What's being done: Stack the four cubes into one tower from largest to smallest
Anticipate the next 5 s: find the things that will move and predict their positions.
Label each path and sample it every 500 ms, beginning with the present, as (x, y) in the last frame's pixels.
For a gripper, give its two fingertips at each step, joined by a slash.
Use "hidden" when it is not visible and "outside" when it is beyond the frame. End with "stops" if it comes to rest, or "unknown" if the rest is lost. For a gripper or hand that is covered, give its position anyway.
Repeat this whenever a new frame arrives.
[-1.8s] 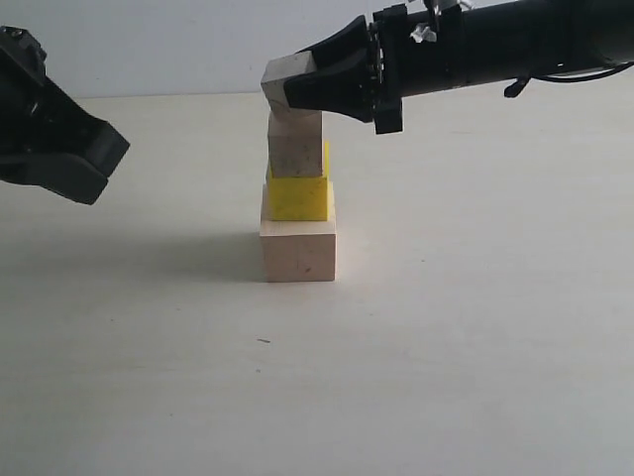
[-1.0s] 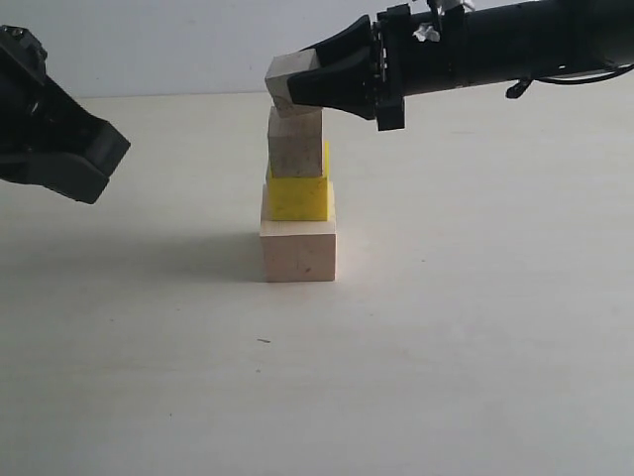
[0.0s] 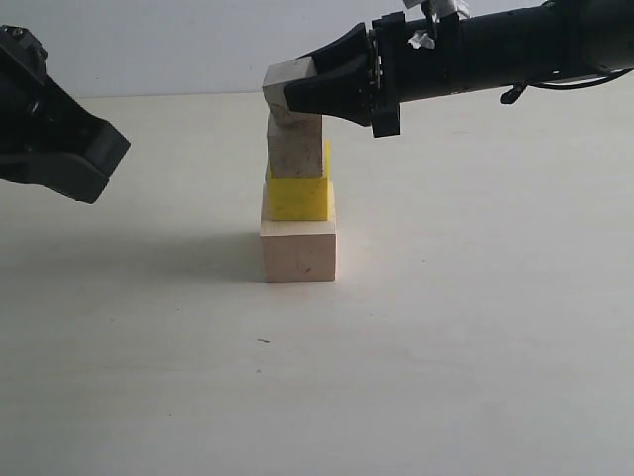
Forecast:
small wooden cube: (291, 90) (292, 92) (297, 96) (304, 100) stops
robot's left gripper: (98, 189)/(99, 190) (98, 189)/(99, 190) (98, 189)/(99, 190) (98, 189)/(99, 190) (99, 188)/(100, 189) (165, 118)/(166, 118) (181, 37)/(182, 37) (242, 77)/(243, 76) (257, 72)/(257, 72) (259, 69)/(260, 69) (266, 70)/(267, 70)
robot's right gripper: (281, 98)/(290, 73) (282, 100)/(291, 75) (281, 106)/(292, 72) (277, 80)/(291, 48) outside (393, 27)/(393, 27) (366, 71)/(366, 71) (358, 84)/(358, 85) (347, 85)/(347, 85) (347, 82)/(347, 83) (338, 91)/(338, 91)

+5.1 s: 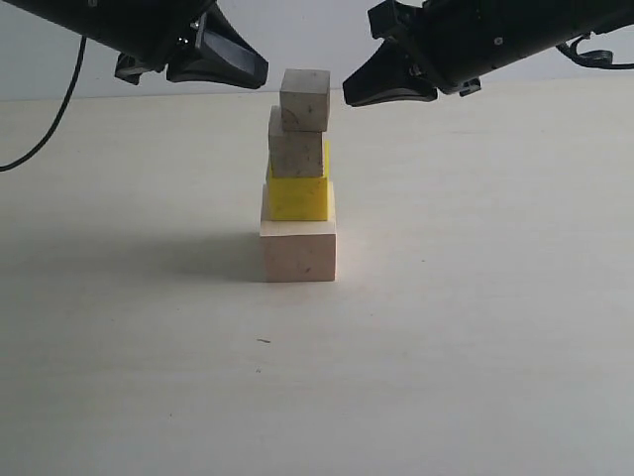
robot's left gripper: (267, 77)/(268, 76) (274, 98)/(274, 98) (279, 98)/(279, 97) (280, 101)/(280, 101) (279, 98)/(279, 98) (277, 100)/(278, 99) (249, 83)/(249, 83) (240, 89)/(240, 89) (243, 106)/(243, 106) (244, 114)/(245, 114) (244, 114)/(245, 114)
robot's right gripper: (341, 97)/(341, 97) (332, 105)/(332, 106) (326, 105)/(327, 105) (318, 110)/(318, 111) (318, 111)/(318, 111) (319, 110)/(320, 110) (318, 107)/(318, 107) (315, 103)/(315, 103) (323, 105)/(323, 105) (319, 96)/(320, 96) (315, 96)/(316, 96)

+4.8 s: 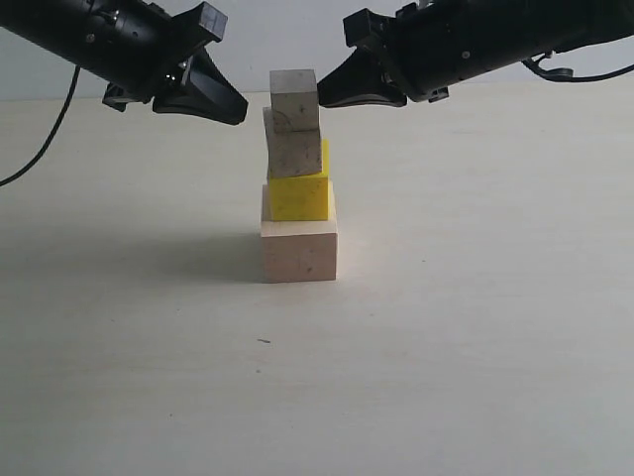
medium wooden cube: (292, 142) (292, 142) (292, 142) (292, 142) (292, 142) (292, 142) (292, 142) (303, 141) stops
robot's left gripper: (244, 114)/(245, 114) (244, 114)/(245, 114) (244, 114)/(245, 114) (244, 114)/(245, 114) (245, 113)/(246, 113) (246, 113)/(247, 112) (247, 113)/(248, 112) (273, 141)/(274, 141) (270, 144)/(270, 143) (269, 143)/(270, 143) (269, 137)/(270, 136)
robot's right gripper: (316, 97)/(316, 97) (315, 95)/(315, 95) (314, 95)/(314, 95) (313, 95)/(313, 95) (313, 95)/(313, 95) (313, 95)/(313, 95) (323, 93)/(323, 93) (343, 118)/(343, 119) (337, 138)/(337, 138) (333, 145)/(333, 145) (332, 145)/(332, 145)

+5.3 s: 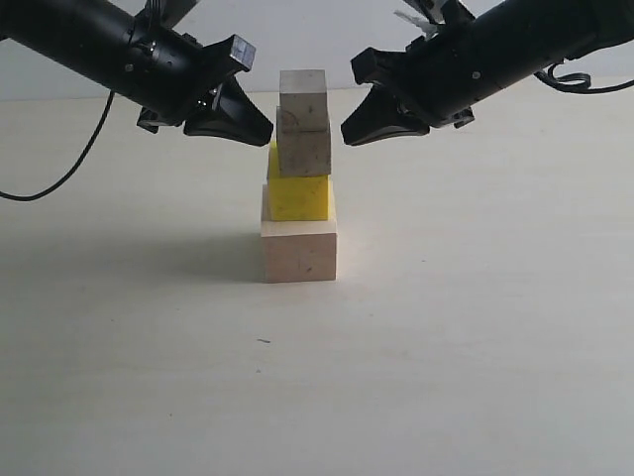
robot's left gripper: (269, 137)/(270, 136) (265, 135)/(265, 135) (265, 137)/(266, 137) (266, 140)/(267, 139) (265, 139)/(266, 138) (266, 138)/(266, 138) (267, 137)/(268, 137) (239, 120)/(240, 120) (181, 102)/(181, 102) (28, 5)/(28, 5) outside
robot's right gripper: (342, 137)/(343, 137) (324, 145)/(324, 145) (325, 140)/(326, 140) (323, 137)/(324, 137) (321, 143)/(322, 143) (323, 141)/(323, 141) (324, 140)/(324, 140) (329, 136)/(330, 136) (418, 80)/(418, 80) outside outside

